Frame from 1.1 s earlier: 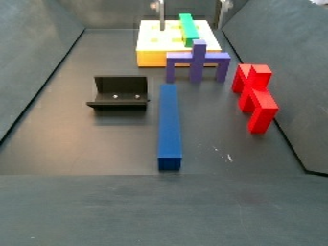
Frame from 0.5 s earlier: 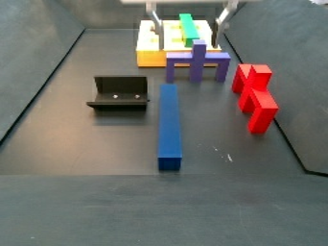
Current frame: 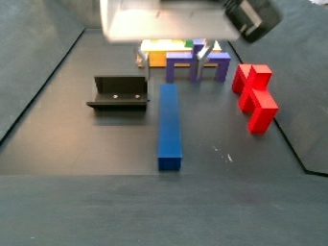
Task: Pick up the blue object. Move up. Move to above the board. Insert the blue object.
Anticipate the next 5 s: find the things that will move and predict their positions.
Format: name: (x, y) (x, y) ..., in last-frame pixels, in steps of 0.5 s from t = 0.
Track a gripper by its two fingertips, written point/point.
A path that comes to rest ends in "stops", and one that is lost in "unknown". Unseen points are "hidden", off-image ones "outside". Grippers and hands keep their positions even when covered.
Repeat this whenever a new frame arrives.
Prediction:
long blue block: (170, 126) (170, 126) (170, 126) (170, 126) (170, 126) (171, 126) (171, 125) (168, 123) (168, 122) (172, 88) (178, 47)
gripper: (149, 75)/(195, 74) (143, 94)/(188, 92) (145, 98)/(190, 95) (147, 102)/(191, 99) (149, 116)/(191, 114) (150, 119)/(191, 118) (161, 118)/(180, 117) (157, 115)/(175, 114) (156, 114)/(175, 114) (159, 115)/(178, 114) (157, 67)/(180, 67)

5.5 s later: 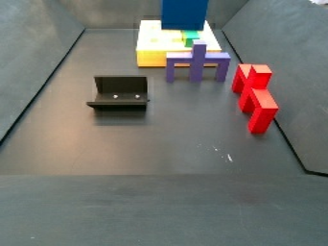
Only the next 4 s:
long blue block: (184, 5) hidden hidden hidden hidden hidden hidden hidden (163, 29)
gripper: outside outside outside outside outside outside outside (154, 16)/(166, 15) (156, 25)/(168, 24)

